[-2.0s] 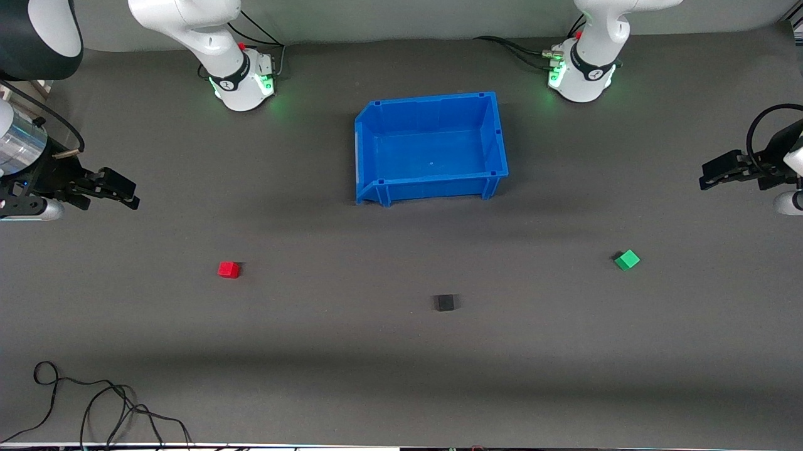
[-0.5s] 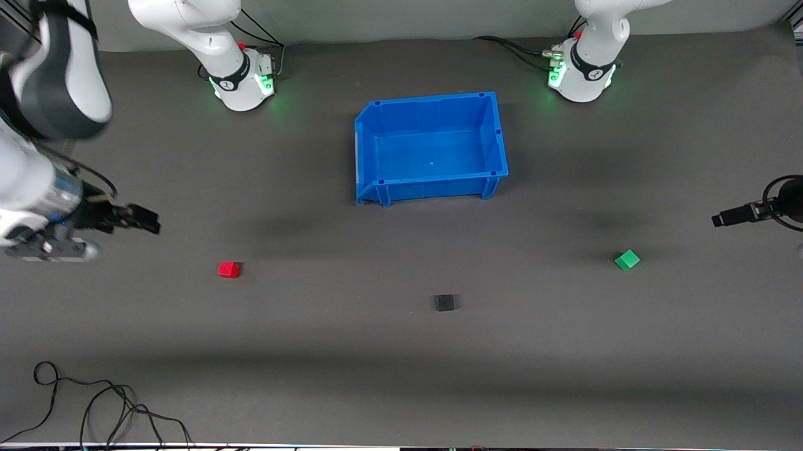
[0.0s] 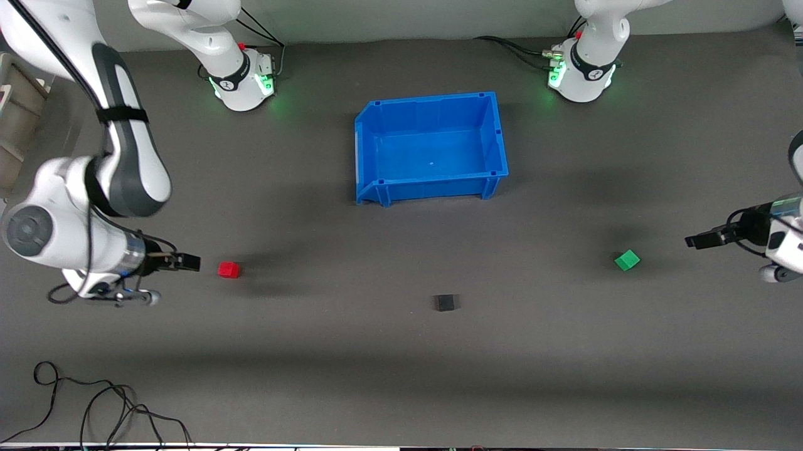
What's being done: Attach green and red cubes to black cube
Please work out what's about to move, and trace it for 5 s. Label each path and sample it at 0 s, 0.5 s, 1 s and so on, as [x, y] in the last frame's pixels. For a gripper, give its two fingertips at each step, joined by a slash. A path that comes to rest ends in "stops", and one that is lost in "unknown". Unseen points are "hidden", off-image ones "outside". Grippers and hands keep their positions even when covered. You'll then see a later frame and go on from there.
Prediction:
red cube: [228, 269] [228, 269] [228, 269] [230, 269] [230, 269] [228, 270] [224, 270] [220, 270] [210, 267] [261, 267] [313, 278]
green cube: [627, 259] [627, 259] [627, 259] [626, 259] [627, 259] [627, 258] [624, 257] [621, 257] [623, 258] [614, 274] [545, 280]
robot's left gripper: [689, 242]/[723, 230] [648, 263]/[675, 245] [633, 269]/[660, 252] [618, 269]/[643, 253] [624, 271]/[639, 260] [628, 270]/[639, 263] [631, 267]/[635, 265] [624, 266]/[638, 251] [619, 265]/[631, 252] [619, 282]/[628, 266] [549, 295]/[555, 277]
robot's right gripper: [160, 267]/[197, 267] [188, 276]/[221, 277] [200, 277]/[231, 279] [209, 278]/[238, 280] [211, 277]/[241, 280] [213, 277]/[241, 280] [222, 279]/[235, 280] [220, 280]/[232, 282] [200, 272]/[213, 277] [252, 267]/[260, 279] [309, 276]/[311, 291]

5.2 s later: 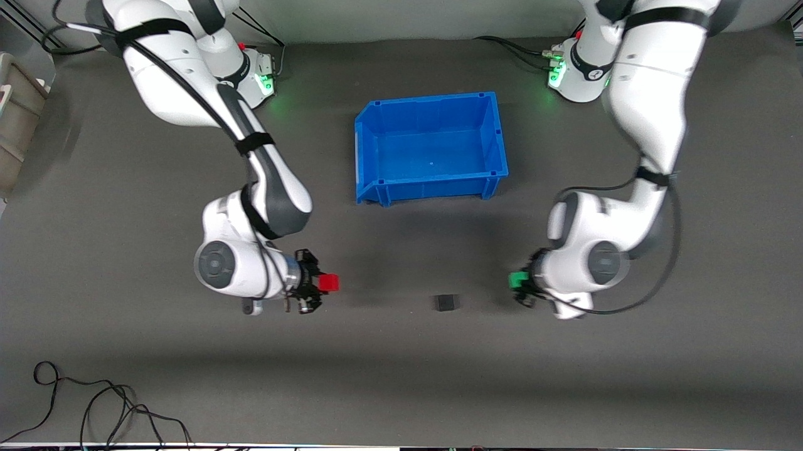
red cube: [327, 283] [358, 288] [359, 294] [359, 294] [359, 294] [363, 293] [392, 289] [398, 300] [404, 299] [411, 296] [421, 291]
green cube: [518, 281] [480, 286] [470, 299] [464, 302] stops
robot's left gripper: [517, 290]/[524, 273] [478, 299]/[483, 281] [471, 310]/[475, 292] [463, 312]/[468, 294] [460, 311]/[465, 292] [459, 317]/[467, 289] [484, 323]/[497, 292] [550, 301]/[574, 272] [609, 270]/[641, 247] [663, 250]/[697, 229] [676, 238]/[712, 220]
robot's right gripper: [324, 277]/[325, 292] [354, 282]/[355, 297] [354, 289]/[355, 304] [354, 289]/[355, 304] [354, 289]/[355, 304] [358, 288]/[358, 303] [389, 282]/[389, 296] [395, 295]/[394, 309] [394, 299]/[394, 313] [407, 294]/[408, 307] [416, 288]/[417, 301]

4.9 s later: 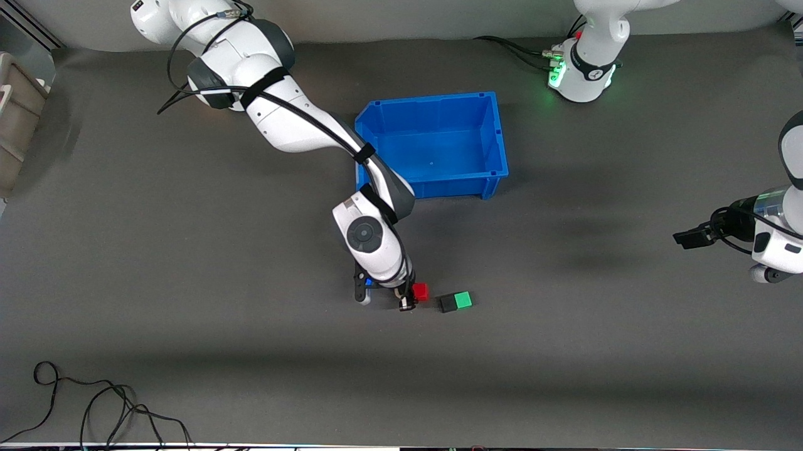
red cube: [419, 292] [426, 288] [425, 292] [425, 296] [424, 307] stops
robot's left gripper: [677, 239]/[713, 221] [668, 236]/[704, 219] [661, 234]/[698, 218] [657, 235]/[693, 218] [590, 263]/[621, 241] [499, 298]/[522, 270] [489, 314]/[513, 292] [471, 306]/[499, 288] stops
robot's right gripper: [414, 289]/[415, 302] [420, 285]/[422, 298] [420, 291]/[421, 304] [419, 293]/[420, 307] [419, 306]/[419, 319] [421, 305]/[422, 318] [422, 305]/[423, 318] [422, 305]/[423, 318] [420, 297]/[424, 326] stops

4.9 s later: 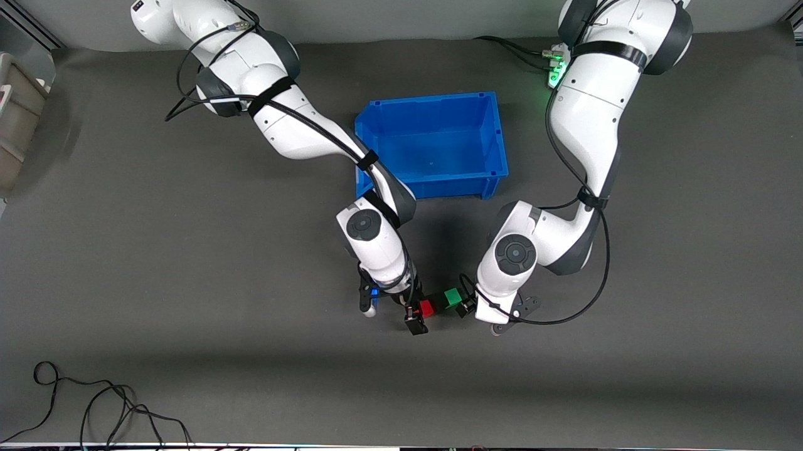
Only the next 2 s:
robot's left gripper: [467, 311]/[494, 292] [485, 308]/[513, 288] [553, 291]/[587, 271] [668, 253]/[711, 242] [688, 205]/[737, 204]
robot's right gripper: [422, 301]/[425, 331] [394, 297]/[402, 330] [318, 265]/[342, 298] [186, 213]/[226, 237] [105, 196]/[152, 204]

